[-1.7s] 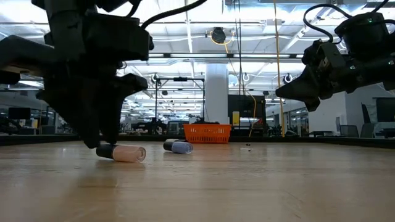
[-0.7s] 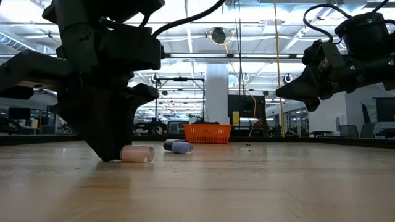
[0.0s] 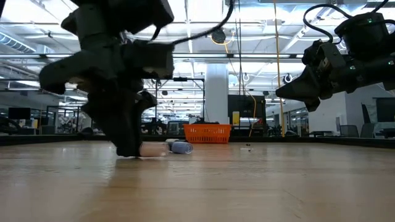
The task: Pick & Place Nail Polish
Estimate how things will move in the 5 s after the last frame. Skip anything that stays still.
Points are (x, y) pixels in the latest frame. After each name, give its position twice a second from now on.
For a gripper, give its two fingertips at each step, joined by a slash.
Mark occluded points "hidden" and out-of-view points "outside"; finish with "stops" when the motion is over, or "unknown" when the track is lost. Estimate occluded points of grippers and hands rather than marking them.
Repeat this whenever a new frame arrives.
peach nail polish bottle: (147, 149) hidden hidden hidden hidden hidden (209, 101) (205, 118) hidden hidden hidden
robot's left gripper: (127, 157)/(124, 158) (171, 55)/(171, 54) outside outside outside (199, 54)/(199, 53) (209, 102)/(210, 102) (200, 120)/(205, 118) (193, 108)/(202, 105) (178, 107)/(179, 101) (189, 121)/(182, 128)

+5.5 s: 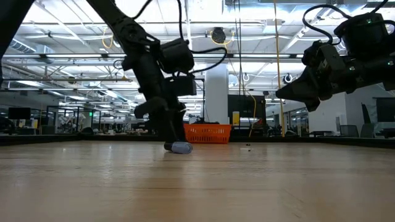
pale beige nail polish bottle: hidden (167, 143) (165, 143) (182, 106) (197, 30) hidden hidden (208, 48) (202, 97) (201, 114) hidden
robot's left gripper: (185, 141)/(177, 146) (176, 148)/(173, 150) (174, 149)/(174, 149) (195, 107)/(195, 106) outside outside outside (219, 46)/(220, 44) (209, 94)/(210, 93) (205, 109)/(209, 107) (211, 97)/(216, 90)

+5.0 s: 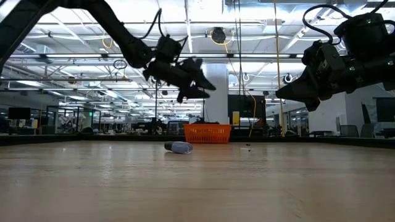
lavender nail polish bottle: (178, 147) (178, 147) (179, 147) (179, 147) (179, 147) hidden hidden hidden hidden hidden (218, 65)
robot's left gripper: (211, 97)/(216, 90) (207, 69)/(200, 58) (182, 123)/(168, 126) (177, 146)/(163, 150) (172, 151)/(165, 153) (176, 140)/(174, 141) outside outside outside outside (212, 71)/(213, 70)

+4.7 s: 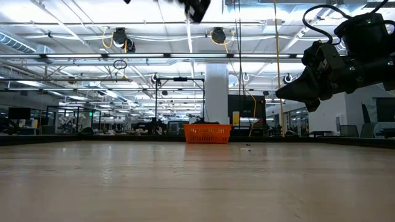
lavender nail polish bottle: hidden (212, 81) (203, 104) hidden hidden hidden hidden hidden hidden hidden hidden
robot's left gripper: outside (207, 90)/(208, 90) (198, 114)/(200, 113) (196, 111)/(203, 107) (171, 57)/(168, 46) (120, 56)/(115, 44) (111, 66)/(105, 56) (107, 72)/(103, 64) (99, 81)/(97, 74) (96, 70)/(91, 61) (101, 70)/(92, 60)
robot's right gripper: (277, 97)/(277, 97) (277, 97)/(277, 97) (277, 96)/(277, 96) (277, 96)/(277, 96) (277, 97)/(277, 97) (275, 79)/(275, 79) (285, 62)/(285, 62) (297, 54)/(297, 54) (302, 60)/(302, 60) (304, 61)/(304, 61) (306, 61)/(306, 61)

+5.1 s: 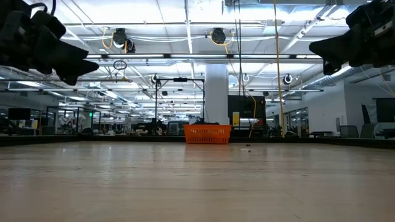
robot's left gripper: (100, 67)/(89, 57) (101, 62)/(92, 52) (102, 58)/(94, 49) stops

